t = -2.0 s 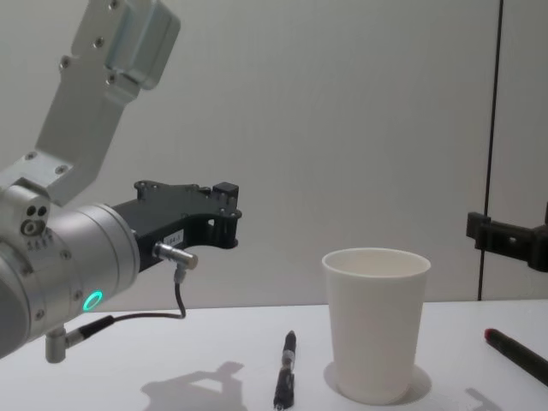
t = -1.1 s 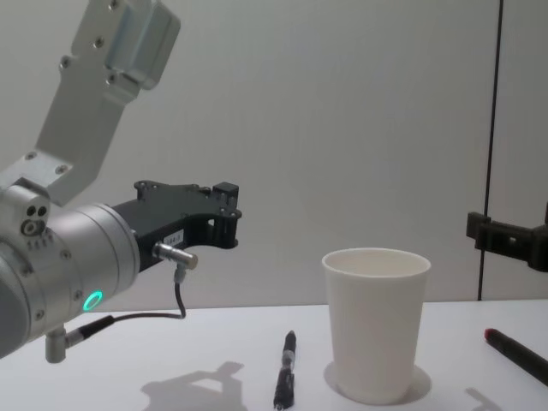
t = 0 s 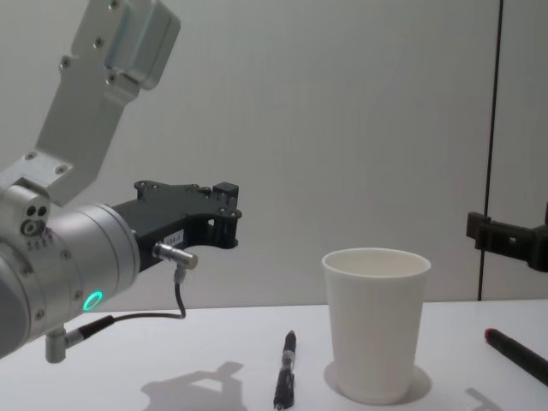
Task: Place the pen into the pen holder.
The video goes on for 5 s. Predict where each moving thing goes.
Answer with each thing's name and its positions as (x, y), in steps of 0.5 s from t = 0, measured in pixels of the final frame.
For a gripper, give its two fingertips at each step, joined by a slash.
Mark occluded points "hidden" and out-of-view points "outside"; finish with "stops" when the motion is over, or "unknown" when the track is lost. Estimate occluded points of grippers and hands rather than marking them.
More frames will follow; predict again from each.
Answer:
right gripper: (474, 224)/(546, 212) (474, 223)/(546, 212) (474, 219)/(542, 207) (500, 216)/(546, 204) (513, 236)/(546, 223) (501, 281)/(546, 269) (489, 319)/(538, 308) (480, 343)/(531, 330) (472, 356)/(532, 340) (473, 355)/(522, 342) (474, 355)/(519, 343)

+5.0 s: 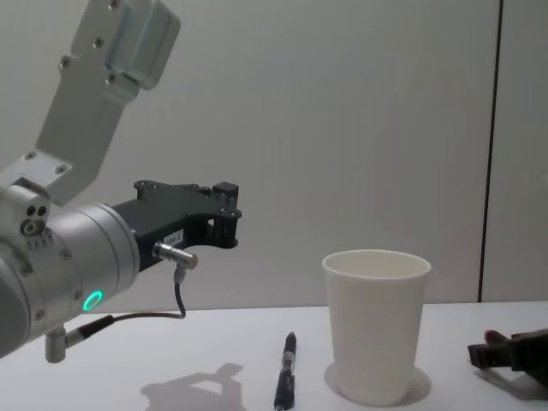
black marker with red ends: (526, 360) (525, 362) (523, 363) (521, 363) (520, 363) (519, 363) (519, 346) (517, 291) (516, 211) (503, 152) (448, 131)
right gripper: (474, 355)/(519, 343) (477, 354)/(515, 344) (480, 354)/(513, 345) (484, 354)/(509, 346) (488, 354)/(507, 347) (491, 354)/(506, 347) (489, 334)/(505, 327) (484, 272)/(502, 264) (482, 187)/(502, 179) (465, 124)/(486, 115) (406, 102)/(427, 91)

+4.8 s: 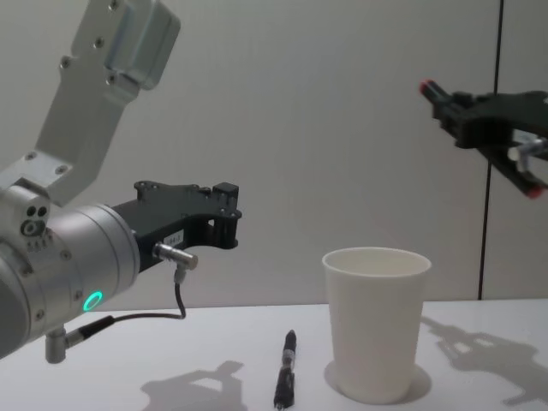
black marker with red ends: (482, 139) (396, 119) (361, 124) (360, 142) (350, 164) (344, 184) (352, 199) (354, 224) (351, 283) (343, 289) (357, 286)
right gripper: (439, 110)/(460, 100) (356, 88)/(377, 77) (321, 89)/(342, 80) (320, 107)/(341, 98) (311, 129)/(331, 120) (306, 149)/(326, 141) (312, 164)/(333, 155) (312, 178)/(336, 169) (302, 184)/(341, 172) (289, 189)/(354, 170) (347, 163)/(413, 143)

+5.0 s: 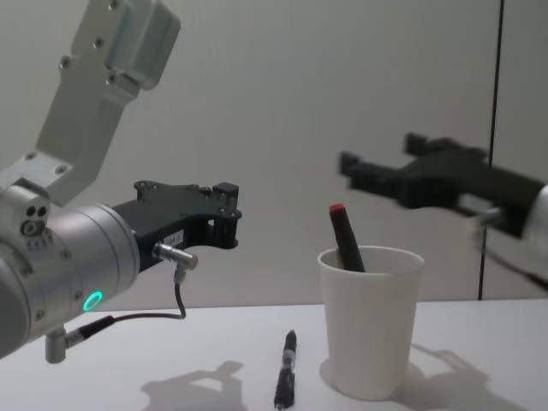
left gripper: (222, 189)/(230, 191) (222, 189)/(230, 191) (222, 189)/(230, 191) (218, 186)/(243, 194) (199, 198)/(242, 212) (176, 215)/(237, 233) (154, 232)/(233, 255) (151, 254)/(230, 277) (152, 264)/(232, 286) (171, 223)/(251, 247) (190, 182)/(271, 208)
right gripper: (347, 163)/(413, 143) (446, 122)/(513, 105) (486, 100)/(545, 85) (495, 93)/(546, 79) (497, 92)/(546, 77) (498, 91)/(546, 77) (499, 90)/(546, 76) (499, 90)/(546, 76) (499, 90)/(546, 76) (488, 143)/(546, 131) (478, 197)/(546, 186)

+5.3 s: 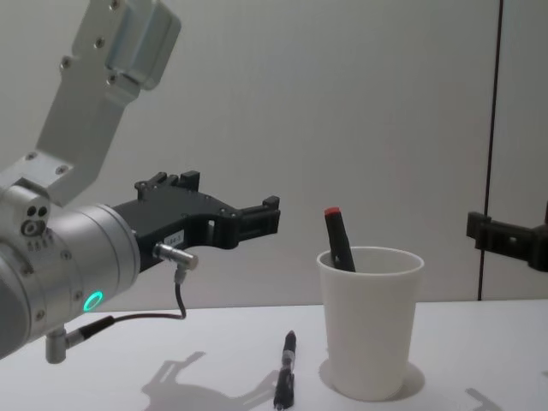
left gripper: (192, 178)/(272, 204) (199, 185)/(278, 211) (205, 202)/(287, 222) (194, 224)/(279, 240) (191, 252)/(277, 269) (187, 280)/(275, 299) (201, 300)/(288, 320) (217, 319)/(305, 340) (230, 334)/(318, 355) (235, 349)/(323, 370) (239, 360)/(327, 382)

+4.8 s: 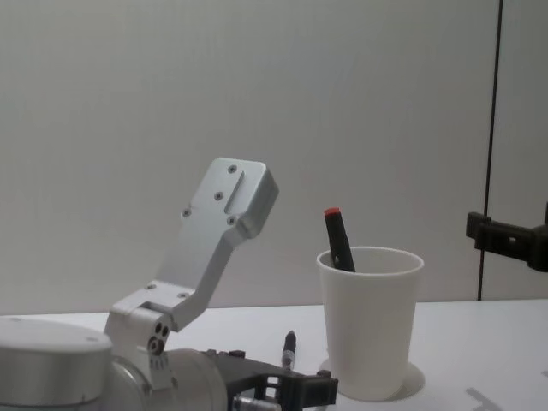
black ballpoint pen: (286, 372) (286, 372) (286, 372) (286, 372) (290, 372) (296, 372) (301, 373) (305, 373) (305, 373) (300, 358) (294, 335)
left gripper: (238, 358)/(325, 379) (242, 364)/(329, 386) (244, 367)/(330, 392) (246, 368)/(333, 394) (257, 372)/(321, 391) (271, 377)/(305, 387) (277, 378)/(297, 384) (278, 378)/(295, 384) (278, 378)/(295, 384) (275, 362)/(292, 368) (269, 338)/(286, 344)

